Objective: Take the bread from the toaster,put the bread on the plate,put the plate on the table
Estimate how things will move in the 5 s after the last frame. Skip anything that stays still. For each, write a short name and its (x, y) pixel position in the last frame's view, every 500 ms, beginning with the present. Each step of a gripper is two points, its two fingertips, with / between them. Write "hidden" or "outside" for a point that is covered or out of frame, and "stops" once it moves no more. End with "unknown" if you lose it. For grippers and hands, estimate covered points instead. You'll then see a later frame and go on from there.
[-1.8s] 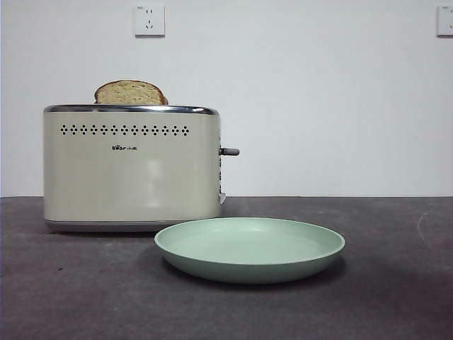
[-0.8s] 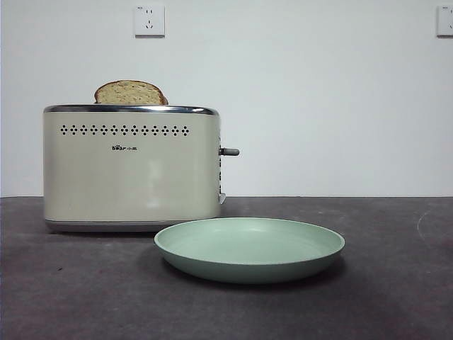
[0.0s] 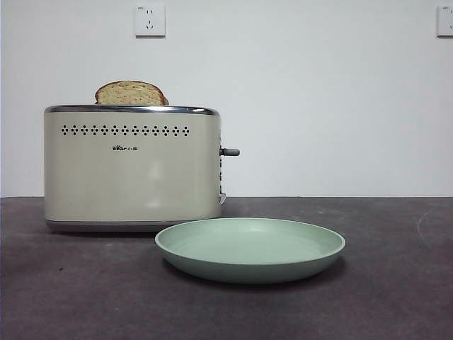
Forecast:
slice of bread: (130, 127) (130, 127) (130, 127) (130, 127) (130, 127) (130, 127) (130, 126) (130, 112) (135, 54) hidden hidden
left gripper: outside outside outside (65, 0)/(26, 4) (96, 28)/(58, 43) (124, 76)/(89, 87) (143, 92)/(114, 97) (134, 83)/(120, 85) (131, 26)/(126, 28) outside outside

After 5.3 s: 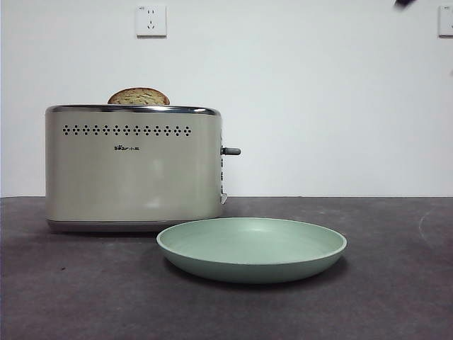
slice of bread: hidden hidden hidden hidden hidden hidden hidden (143, 19) (201, 85) (249, 187) (246, 195)
light green plate: (249, 249) (249, 249) (249, 249) (249, 249) (248, 250) (243, 239) (268, 189) (280, 190) (254, 204) (247, 210) (250, 212)
left gripper: outside outside outside outside outside outside outside outside (179, 41)/(172, 43) (232, 142)/(224, 149) (240, 140)/(215, 166)
right gripper: (398, 7)/(452, 73) (339, 130)/(402, 177) (309, 196)/(370, 234) (305, 223)/(351, 249) (313, 244)/(335, 253) (316, 230)/(325, 231) (338, 175)/(345, 176) (353, 168)/(361, 168) (332, 177)/(340, 177) (328, 179)/(336, 179) (331, 182)/(340, 182)

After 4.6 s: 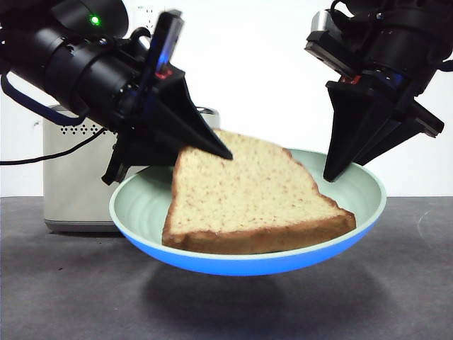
slice of bread: (251, 194) (245, 195) (240, 196) (247, 207) (267, 197) (307, 190) (302, 219) (301, 227) stops
light green plate: (248, 211) (250, 213) (253, 215) (257, 215) (279, 205) (321, 194) (314, 225) (312, 234) stops
left gripper: (231, 157)/(223, 164) (242, 135)/(213, 167) (251, 112)/(203, 169) (235, 66)/(185, 123) (212, 27)/(162, 73) (173, 0)/(127, 13) outside (176, 0)/(130, 0) (176, 0)/(130, 0) (172, 0)/(126, 2) (167, 0)/(121, 7)
right gripper: (328, 180)/(336, 180) (332, 182)/(341, 182) (336, 185)/(345, 184) (340, 186)/(348, 185) (356, 182)/(364, 182) (388, 184)/(395, 185) (376, 219)/(384, 220) (354, 193)/(396, 213) (382, 71)/(441, 116) (418, 53)/(448, 99) (447, 39)/(452, 85)

